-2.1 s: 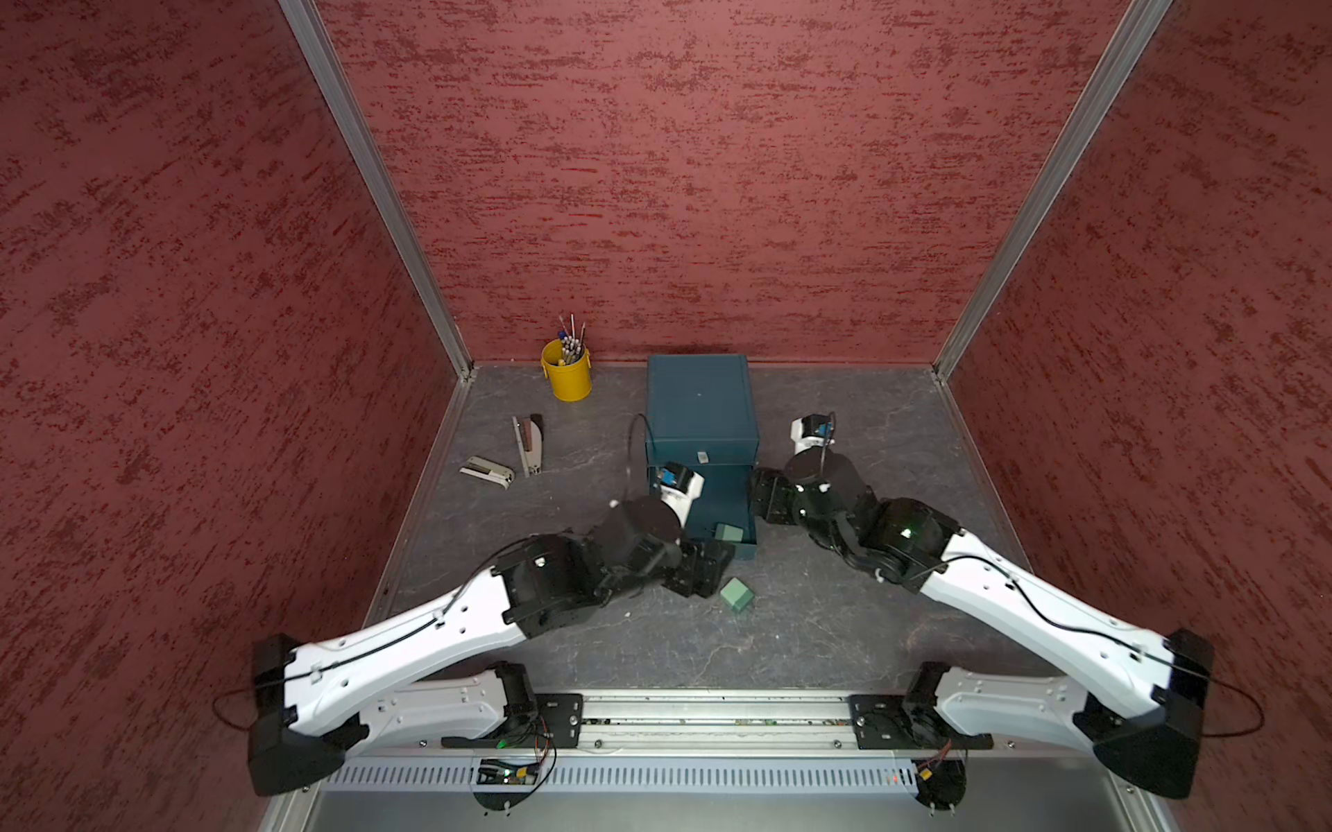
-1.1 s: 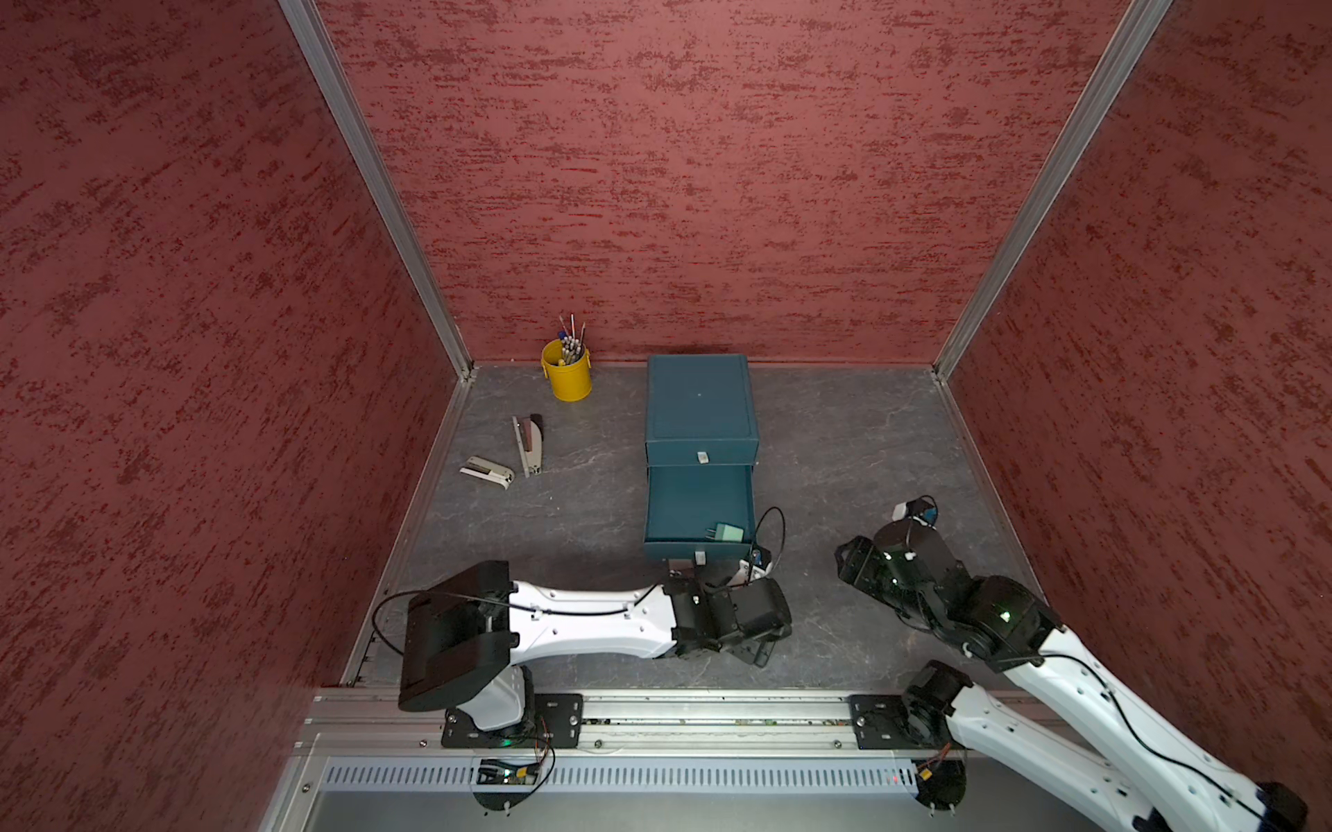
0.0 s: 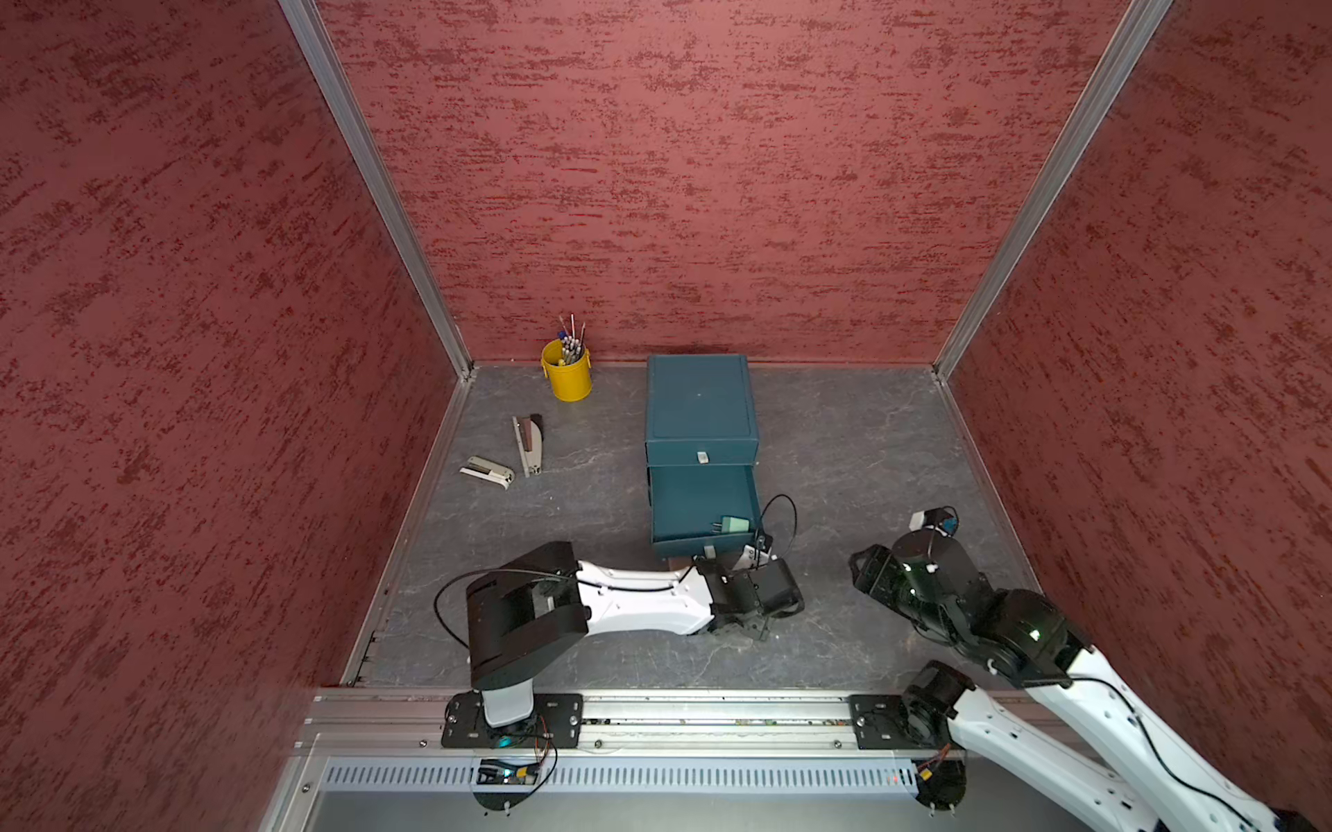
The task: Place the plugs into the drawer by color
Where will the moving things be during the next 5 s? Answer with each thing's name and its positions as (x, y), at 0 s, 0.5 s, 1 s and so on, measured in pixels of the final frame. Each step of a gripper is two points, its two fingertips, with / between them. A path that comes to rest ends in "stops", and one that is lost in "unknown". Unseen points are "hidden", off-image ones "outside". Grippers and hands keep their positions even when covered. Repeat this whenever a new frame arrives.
robot's left gripper: (725, 592)/(763, 611) (740, 608)/(769, 628) (751, 600)/(789, 626) (760, 594)/(788, 609) (777, 614)/(799, 630) (724, 473)/(751, 480) (684, 515)/(709, 518) (680, 486)/(722, 490) (617, 415)/(657, 408) (629, 418)/(656, 410) (637, 420)/(661, 413)
robot's right gripper: (851, 559)/(886, 578) (849, 548)/(884, 566) (853, 548)/(887, 567) (865, 555)/(898, 573) (875, 551)/(906, 569) (870, 541)/(900, 557) (856, 547)/(885, 562) (802, 554)/(826, 562) (747, 579)/(758, 578) (726, 581)/(736, 580) (718, 569)/(730, 567)

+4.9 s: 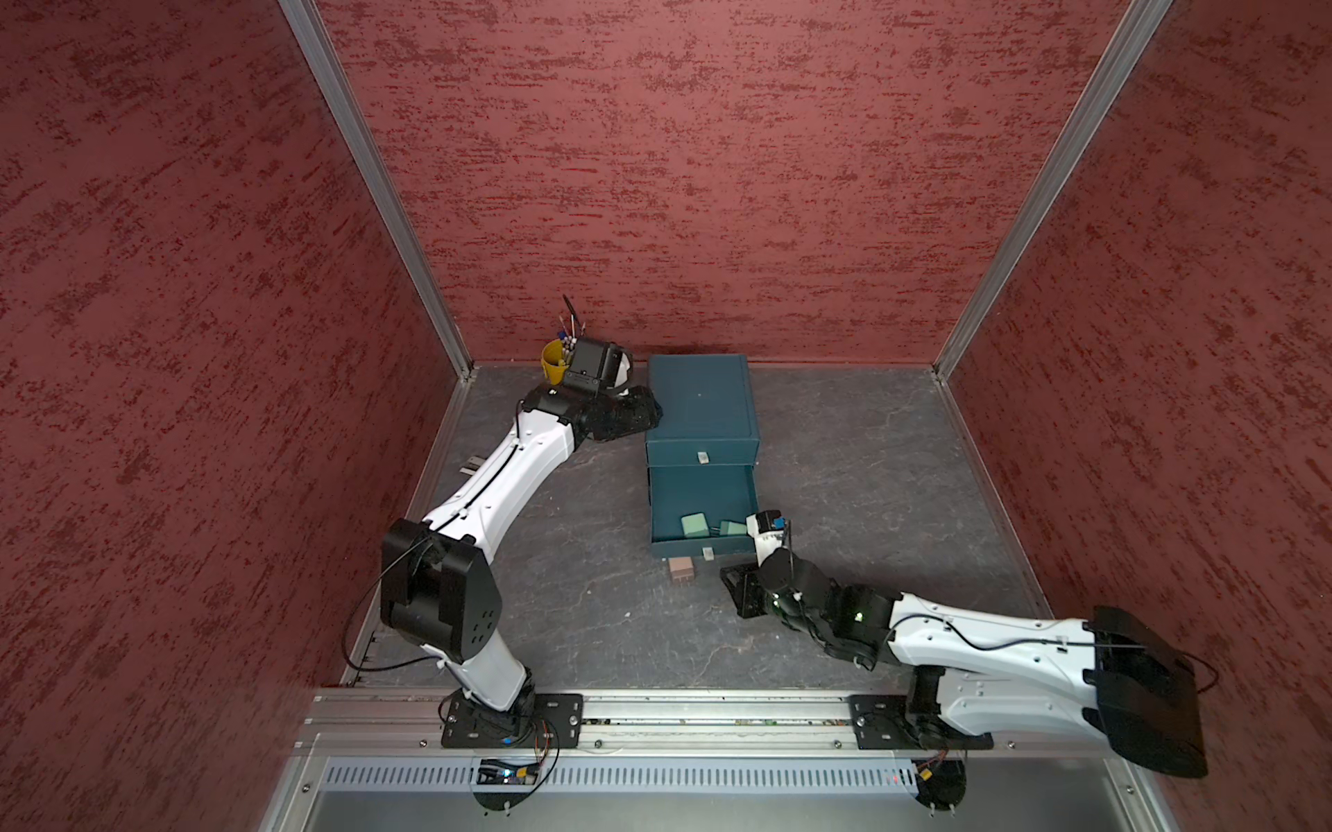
green plug: (693, 524) (692, 518) (685, 487) (685, 466) hidden hidden hidden hidden hidden hidden hidden
pink plug: (681, 568) (681, 568) (681, 568) (681, 568) (681, 568) (681, 568) (678, 569) (649, 584) stops
pink plug: hidden hidden hidden hidden (697, 537) (691, 536) (683, 534) (659, 532) (657, 531) (651, 527) (643, 520)
teal drawer: (706, 510) (703, 504) (695, 479) (695, 461) stops
robot's right gripper: (720, 574)/(731, 572) (702, 546)/(714, 543) (689, 515)/(698, 512) (691, 478)/(712, 474) (691, 477)/(717, 473) (735, 539)/(752, 541) (698, 541)/(712, 542) (641, 554)/(655, 552) (680, 554)/(691, 554) (658, 535)/(668, 535) (657, 541)/(669, 539)

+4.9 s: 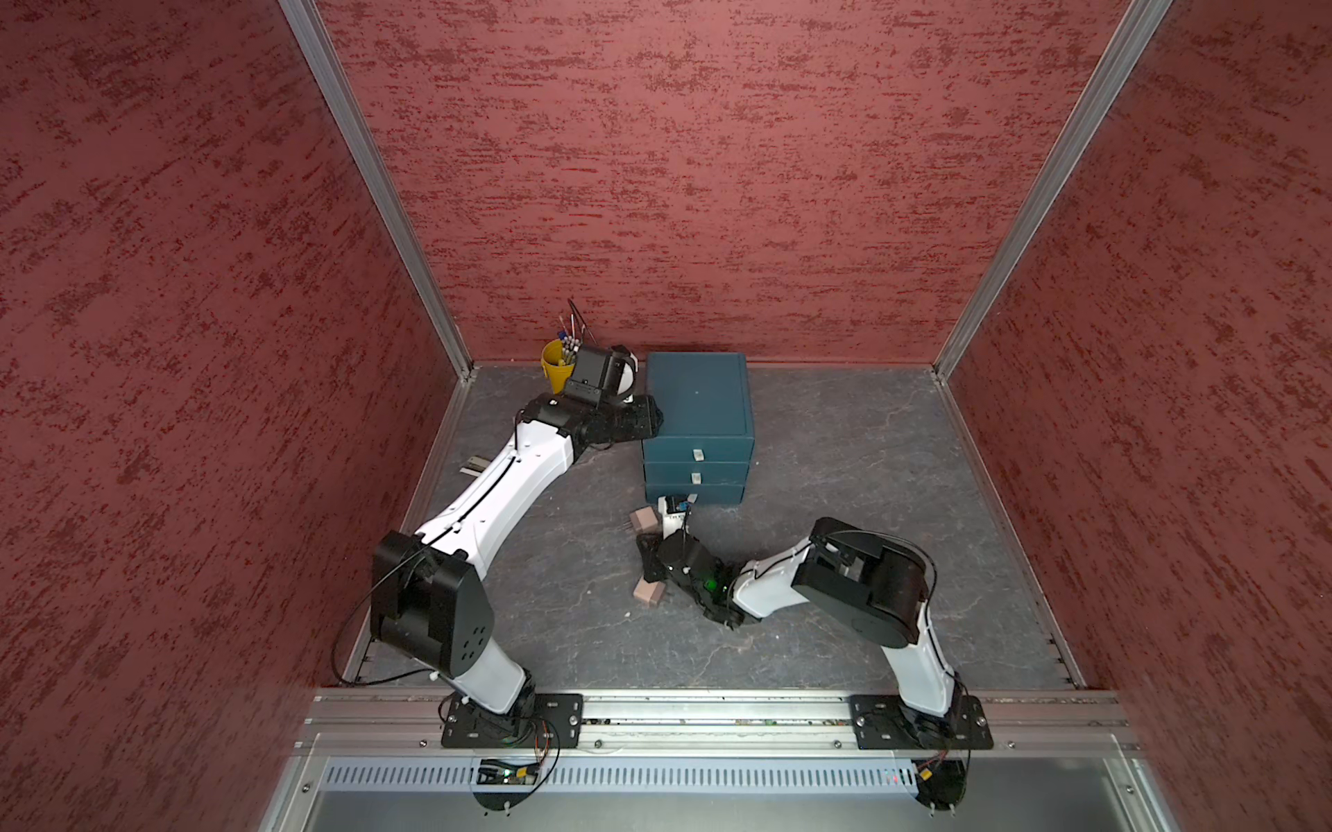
teal drawer: (693, 476) (710, 478) (710, 478) (710, 478) (710, 478) (712, 501) (718, 526) (717, 534) stops
robot's left gripper: (642, 422)/(663, 419) (661, 426)/(681, 424) (656, 425)/(676, 422) (655, 424)/(675, 422) (653, 423)/(673, 421) (652, 423)/(672, 420) (652, 422)/(672, 419) (647, 422)/(672, 419) (625, 395)/(659, 389) (579, 472)/(615, 461) (613, 593)/(649, 581)
robot's right gripper: (640, 536)/(652, 534) (707, 525)/(725, 527) (706, 509)/(723, 513) (707, 498)/(719, 503) (710, 498)/(711, 498) (718, 534)/(719, 534) (732, 568)/(733, 568) (720, 591)/(726, 590) (737, 564)/(788, 562) (783, 509)/(838, 517) (780, 507)/(828, 514)

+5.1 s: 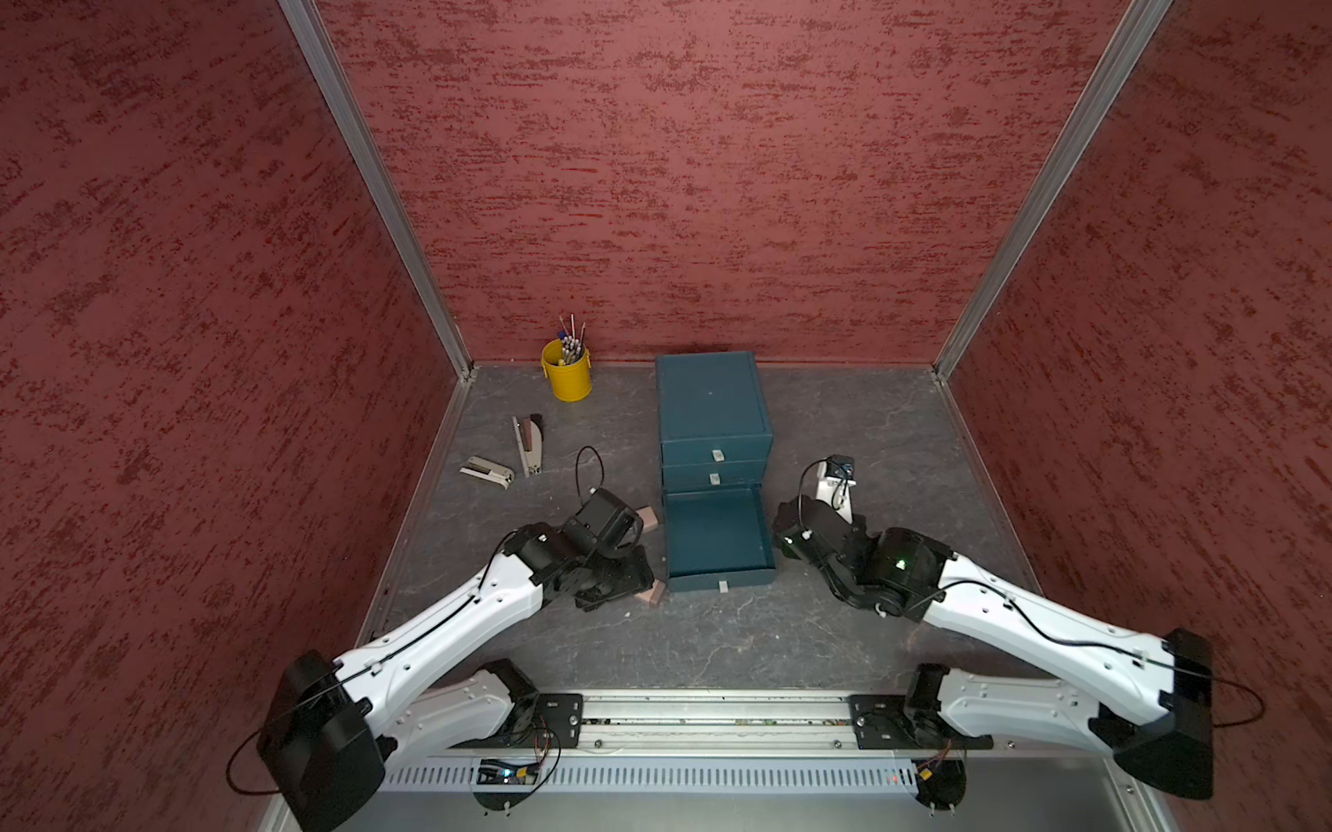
pink plug: (649, 591) (649, 591) (649, 591) (649, 595) (640, 607) (637, 610) (634, 612) (633, 593) (635, 539) hidden hidden
robot's left gripper: (617, 593)/(653, 580) (627, 598)/(661, 580) (623, 594)/(654, 576) (628, 595)/(656, 578) (610, 607)/(640, 589) (616, 606)/(656, 597) (620, 617)/(653, 609) (614, 614)/(642, 606) (632, 517)/(660, 507) (694, 484)/(720, 477) (710, 499)/(736, 493)
robot's right gripper: (781, 509)/(828, 516) (788, 516)/(833, 524) (792, 514)/(836, 523) (791, 515)/(834, 524) (795, 516)/(836, 524) (796, 516)/(838, 524) (798, 516)/(839, 525) (799, 516)/(838, 525) (809, 517)/(848, 526) stops

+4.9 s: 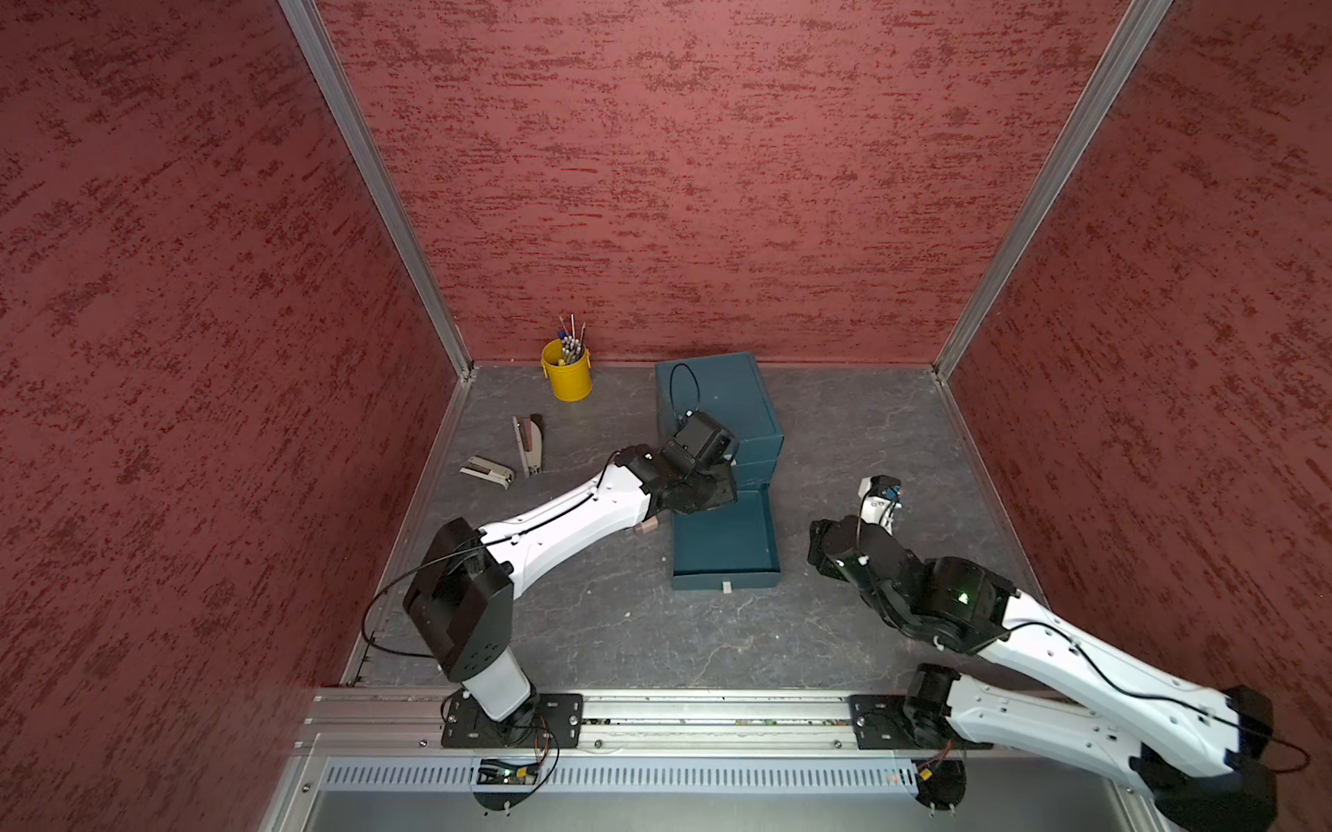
pink plug: (643, 520) hidden hidden hidden (643, 520) (643, 520) (645, 520) (643, 516) (620, 539) hidden (768, 532)
robot's left gripper: (709, 495)/(735, 489) (701, 514)/(728, 510) (709, 553)/(738, 554) (686, 527)/(730, 530) (603, 546)/(637, 528) (620, 528)/(650, 507) (626, 532)/(654, 512) (626, 527)/(652, 510) (601, 547)/(629, 530) (635, 552)/(669, 542) (721, 540)/(739, 540)
robot's right gripper: (813, 525)/(851, 535) (815, 525)/(854, 535) (814, 526)/(852, 536) (809, 531)/(847, 540) (781, 533)/(815, 538) (784, 532)/(818, 538) (785, 532)/(818, 538) (786, 533)/(819, 538) (789, 532)/(822, 537) (793, 530)/(826, 535) (816, 527)/(851, 534)

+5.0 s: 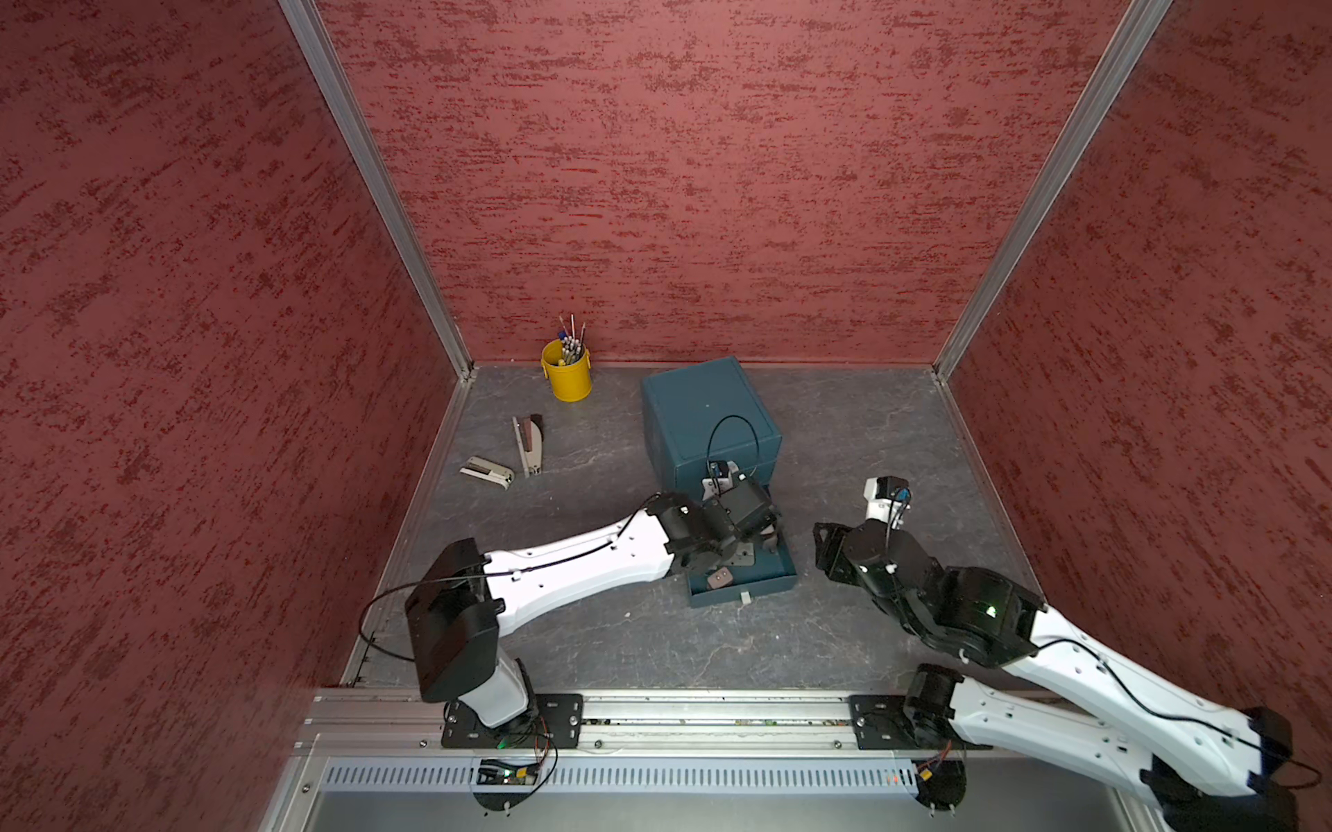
pink plug: (720, 578) (720, 578) (720, 578) (720, 578) (718, 572) (709, 541) hidden hidden hidden hidden hidden
pink plug: (768, 532) (764, 528) (764, 528) (764, 528) (762, 524) (756, 505) hidden hidden hidden hidden hidden
teal drawer: (735, 547) (735, 547) (735, 547) (735, 547) (733, 542) (727, 519) (720, 488) (713, 479) stops
robot's left gripper: (721, 540)/(739, 540) (647, 423)/(695, 414) (607, 411)/(648, 397) (626, 388)/(661, 377) (646, 393)/(671, 388) (654, 379)/(677, 379) (663, 378)/(683, 380) (656, 377)/(687, 381) (540, 335)/(605, 332) (479, 473)/(532, 459) (486, 469)/(536, 455)
robot's right gripper: (816, 527)/(851, 534) (801, 552)/(834, 557) (784, 564)/(815, 568) (777, 589)/(805, 588) (752, 620)/(781, 616) (716, 581)/(745, 575) (691, 521)/(720, 513) (686, 531)/(715, 515) (796, 441)/(861, 434) (887, 482)/(942, 497) (861, 461)/(913, 469)

